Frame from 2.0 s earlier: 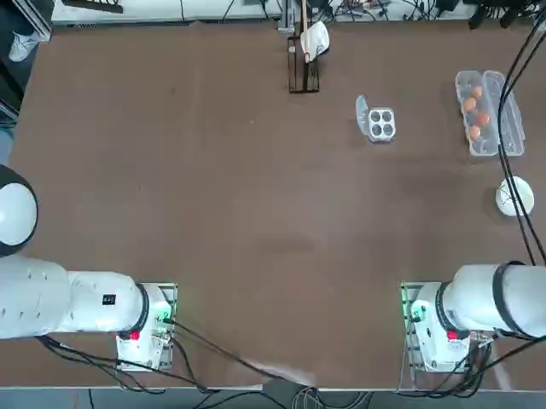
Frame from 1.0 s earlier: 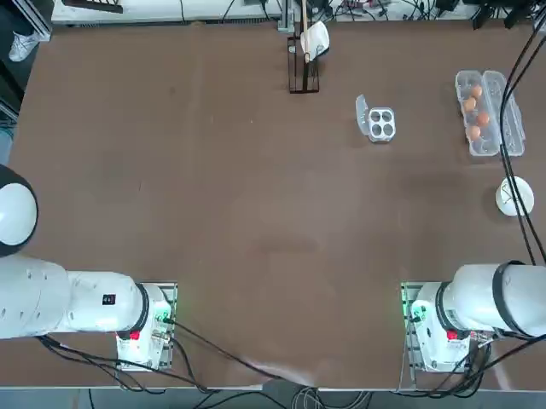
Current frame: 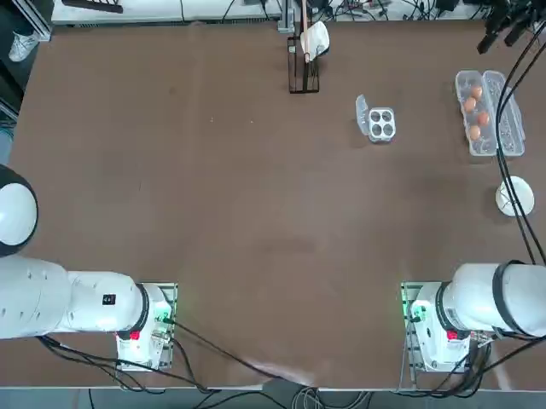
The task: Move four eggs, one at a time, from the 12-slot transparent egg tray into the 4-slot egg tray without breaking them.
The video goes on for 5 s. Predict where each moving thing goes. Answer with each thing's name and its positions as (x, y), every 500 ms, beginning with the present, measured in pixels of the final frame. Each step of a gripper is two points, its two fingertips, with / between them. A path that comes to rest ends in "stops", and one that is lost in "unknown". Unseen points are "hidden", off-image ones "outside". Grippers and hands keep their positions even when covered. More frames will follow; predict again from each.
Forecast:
right gripper: (481, 51)/(508, 44) (482, 82)/(494, 66) (485, 105)/(494, 80) (480, 116)/(487, 91) (478, 129)/(482, 104) (478, 137)/(480, 113) (478, 142)/(478, 118) (478, 146)/(477, 123) stops

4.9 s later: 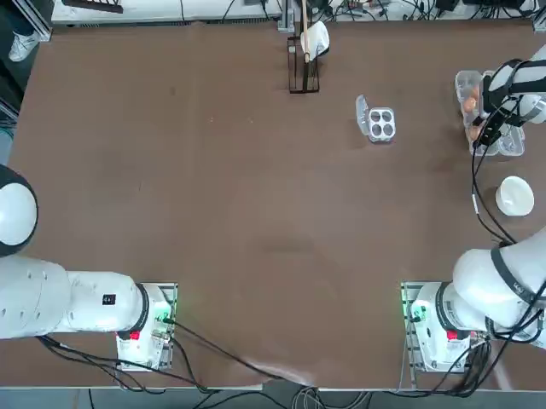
brown egg: (474, 132) (474, 131) (474, 131) (477, 128) (482, 120) (477, 109) (454, 101) (426, 99) (400, 101) (385, 107) (381, 112)
right gripper: (476, 146)/(475, 124) (475, 141)/(475, 123) (474, 141)/(474, 124) (478, 137)/(478, 118) (484, 129)/(485, 110) (475, 118)/(479, 101) (452, 107)/(458, 92) (421, 103)/(429, 93) (394, 104)/(405, 95) (378, 109)/(391, 103) (374, 114)/(387, 107)

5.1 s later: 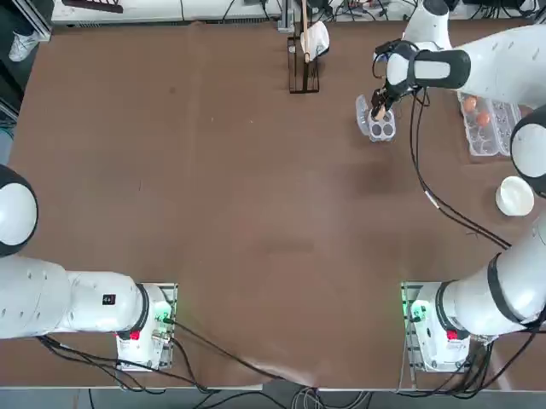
brown egg: (380, 113) (379, 121) (379, 122) (377, 128) stops
right gripper: (373, 115)/(386, 108) (373, 123)/(386, 117) (373, 124)/(386, 118) (371, 124)/(388, 118) (373, 117)/(392, 108) (401, 101)/(420, 92) (438, 100)/(452, 86) (460, 107)/(466, 86) (469, 114)/(470, 92) (472, 113)/(472, 89) (474, 110)/(472, 86)

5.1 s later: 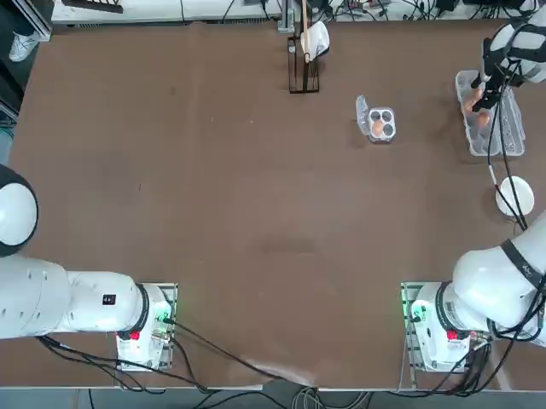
brown egg: (469, 104) (469, 104) (469, 104) (469, 104) (469, 104) (470, 104) (472, 101) (473, 95) (464, 90) (445, 89) (421, 89)
right gripper: (474, 110)/(473, 86) (471, 112)/(468, 90) (470, 115)/(467, 94) (469, 117)/(467, 96) (468, 117)/(466, 97) (469, 114)/(466, 97) (472, 109)/(469, 92) (474, 103)/(472, 86) (463, 95)/(465, 81) (440, 92)/(449, 81) (414, 90)/(427, 82)

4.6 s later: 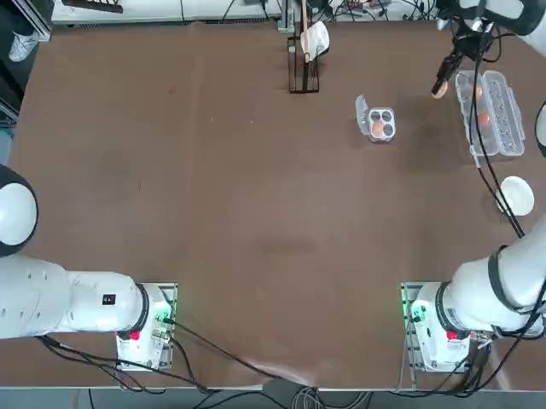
brown egg: (439, 89) (415, 89) (393, 96) (382, 101) (379, 105) (379, 108) (378, 109) (377, 110) stops
right gripper: (433, 92)/(444, 82) (408, 89)/(421, 83) (386, 96)/(400, 91) (375, 100)/(390, 96) (373, 105)/(387, 101) (372, 107)/(386, 104) (371, 108)/(386, 105) (381, 102)/(398, 98) (395, 94)/(413, 89) (409, 86)/(428, 79) (441, 91)/(453, 78)

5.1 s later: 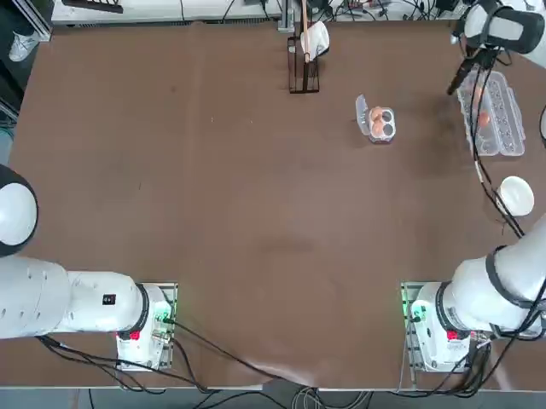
right gripper: (450, 93)/(460, 78) (467, 94)/(471, 72) (476, 97)/(475, 74) (475, 96)/(473, 73) (478, 95)/(475, 72) (479, 100)/(476, 77) (479, 104)/(476, 81) stops

